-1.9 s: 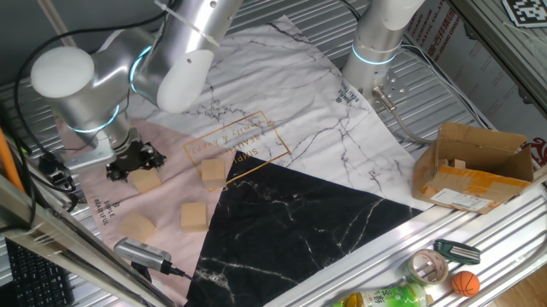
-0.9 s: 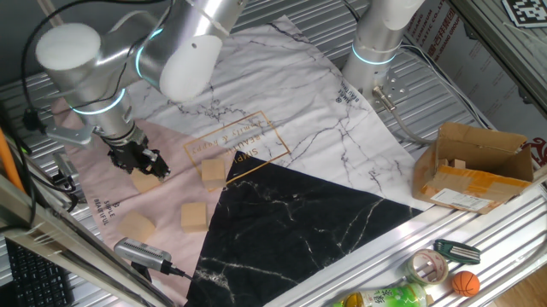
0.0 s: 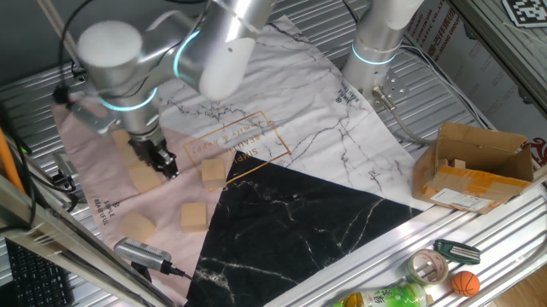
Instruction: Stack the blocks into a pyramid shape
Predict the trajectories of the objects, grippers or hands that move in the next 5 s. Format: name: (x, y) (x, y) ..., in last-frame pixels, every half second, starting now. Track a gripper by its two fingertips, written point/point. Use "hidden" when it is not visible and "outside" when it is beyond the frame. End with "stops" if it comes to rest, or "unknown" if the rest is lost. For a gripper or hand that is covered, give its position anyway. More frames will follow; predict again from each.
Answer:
gripper: (169, 178)/(150, 165) (173, 174)/(160, 160) (172, 175)/(163, 159) (171, 175)/(164, 159) (172, 178)/(161, 162) (169, 188)/(154, 174) (157, 205)/(141, 191) (157, 210)/(139, 194) (152, 219)/(132, 201) (150, 223)/(129, 205) (151, 222)/(130, 204)

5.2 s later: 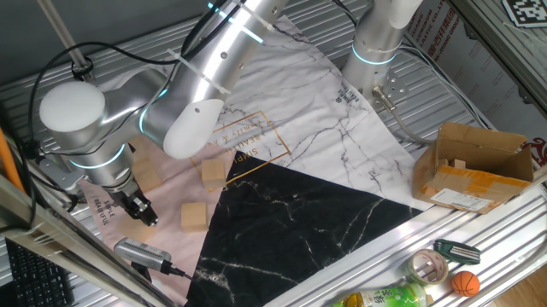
gripper: (151, 222)/(129, 205) (151, 222)/(129, 205) (151, 222)/(129, 205) (152, 221)/(128, 206) (152, 222)/(128, 206) (149, 226)/(126, 210) (146, 230)/(123, 214) (144, 233)/(122, 217) stops

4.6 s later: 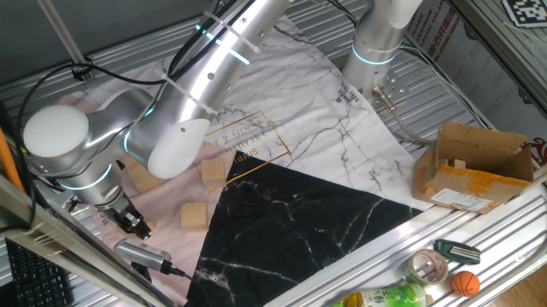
wooden cube block: (137, 227) (137, 227) (137, 227) (137, 227) (139, 228) (141, 227) (146, 221) (151, 212) (149, 196) (147, 181) (147, 167)
gripper: (145, 235)/(123, 218) (146, 235)/(125, 219) (143, 235)/(127, 222) (143, 234)/(128, 222) (144, 234)/(128, 222) (146, 232)/(130, 220) (151, 227)/(135, 215) (156, 220)/(138, 209) (154, 209)/(135, 199) (153, 189)/(133, 181) (157, 170)/(137, 162)

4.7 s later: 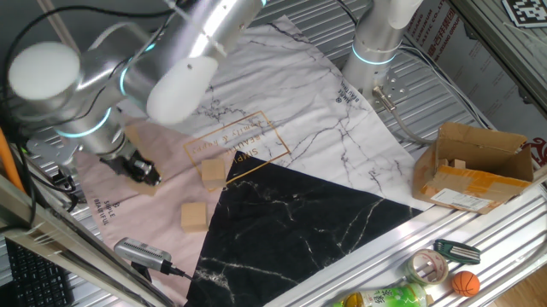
wooden cube block: (146, 175) (148, 162) (150, 150) (143, 146) (133, 140) (123, 134) (121, 133) (121, 132) (122, 133) (124, 135) (123, 138)
gripper: (153, 182)/(133, 174) (159, 164)/(139, 157) (157, 160)/(137, 152) (150, 149)/(131, 141) (142, 143)/(124, 134) (128, 144)/(114, 132) (121, 140)/(110, 127) (120, 140)/(111, 126) (124, 139)/(117, 124) (123, 142)/(116, 127) (123, 144)/(117, 128)

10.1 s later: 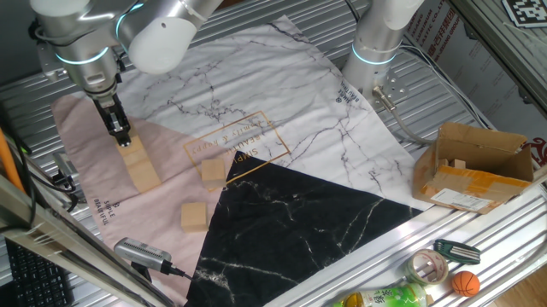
gripper: (127, 145)/(122, 130) (127, 145)/(122, 130) (127, 145)/(122, 130) (128, 145)/(121, 129) (128, 146)/(121, 128) (128, 147)/(120, 127) (128, 147)/(120, 127) (128, 147)/(120, 127) (128, 147)/(120, 127) (126, 143)/(114, 118) (126, 143)/(113, 115)

